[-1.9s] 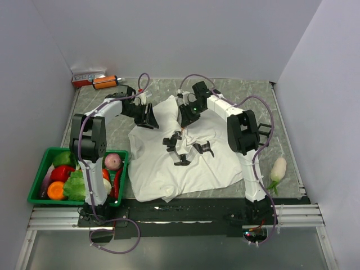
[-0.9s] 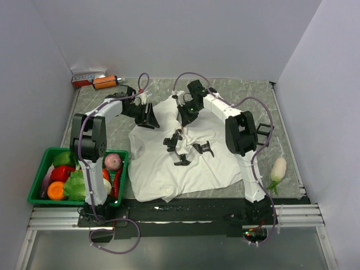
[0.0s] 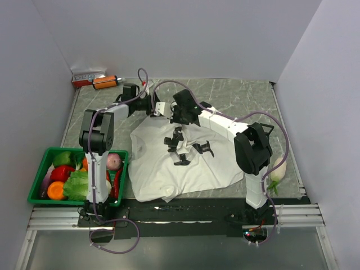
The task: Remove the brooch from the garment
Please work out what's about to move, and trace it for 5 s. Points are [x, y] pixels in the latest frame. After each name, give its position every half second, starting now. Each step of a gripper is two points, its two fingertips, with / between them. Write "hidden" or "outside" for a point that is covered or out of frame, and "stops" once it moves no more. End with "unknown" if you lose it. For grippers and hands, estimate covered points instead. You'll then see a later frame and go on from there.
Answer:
robot's left gripper: [166, 115]/[170, 112] [173, 122]/[173, 121] [173, 124]/[173, 124] [159, 118]/[161, 117] [166, 116]/[168, 114] [168, 115]/[169, 114] [169, 116]/[170, 115] [170, 116]/[170, 116] stops
robot's right gripper: [180, 118]/[180, 118] [179, 112]/[179, 112] [178, 111]/[178, 111] [176, 114]/[176, 114] [172, 113]/[172, 113] [172, 112]/[172, 112] [171, 114]/[171, 114] [169, 114]/[169, 114] [172, 105]/[174, 103] [171, 117]/[173, 113] [171, 122]/[173, 118]

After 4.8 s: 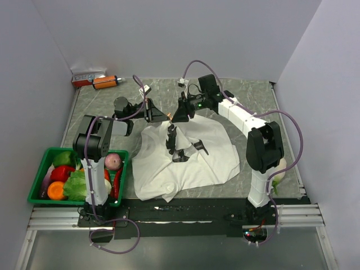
robot's left gripper: [169, 118]/[169, 118] [169, 118]/[169, 118] [169, 118]/[169, 118] [169, 118]/[169, 118] [164, 117]/[164, 115] [163, 120]/[163, 119] [159, 120]/[158, 119] [158, 119]/[158, 117] [168, 117]/[173, 120] [179, 117]/[181, 118] [168, 114]/[168, 114]
robot's right gripper: [171, 121]/[173, 118] [170, 124]/[172, 121] [169, 122]/[170, 120] [169, 119]/[169, 119] [171, 117]/[171, 117] [170, 117]/[170, 117] [179, 107]/[179, 107] [189, 108]/[189, 108] [192, 104]/[192, 104] [191, 110]/[191, 110] [201, 119]/[201, 119]

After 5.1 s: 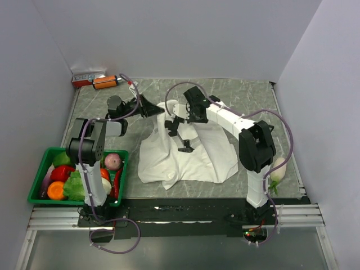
small gold brooch: hidden [192, 103] [178, 93] [175, 127] [173, 120] stops
robot's left gripper: [164, 110]/[164, 110] [161, 106]/[164, 107] [159, 101]/[163, 103] [169, 119]/[172, 121] [172, 125]/[174, 126] [173, 130]/[174, 130] [173, 128]/[174, 129] [173, 127]/[174, 128] [170, 126]/[170, 127] [175, 129]/[175, 130] [176, 126]/[176, 127]
robot's right gripper: [204, 118]/[204, 118] [194, 105]/[194, 105] [182, 86]/[182, 86] [177, 126]/[177, 126] [176, 122]/[176, 122] [176, 119]/[176, 119] [177, 120]/[177, 120] [177, 120]/[177, 120] [177, 123]/[177, 123] stops

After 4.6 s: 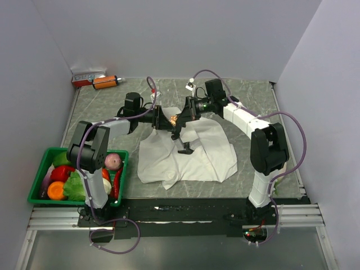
robot's left gripper: [175, 128]/[176, 129] [176, 126]/[176, 127] [172, 120]/[173, 120] stops

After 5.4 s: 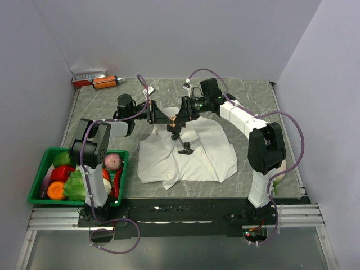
small gold brooch: [173, 121] [174, 122] [172, 117] [167, 112] [166, 109] [166, 108] [171, 115] stops
robot's left gripper: [172, 122]/[172, 122] [172, 123]/[172, 123] [170, 116]/[170, 116] [164, 112]/[164, 112] [164, 109]/[164, 109] [166, 110]/[166, 110] [169, 113]/[169, 113] [171, 117]/[171, 117] stops
robot's right gripper: [175, 122]/[177, 122] [181, 117]/[184, 116] [183, 119]/[186, 115] [174, 121]/[178, 120] [163, 120]/[166, 121] [164, 116]/[166, 116] [166, 112]/[169, 113] [169, 112]/[173, 112] [172, 117]/[174, 117] stops

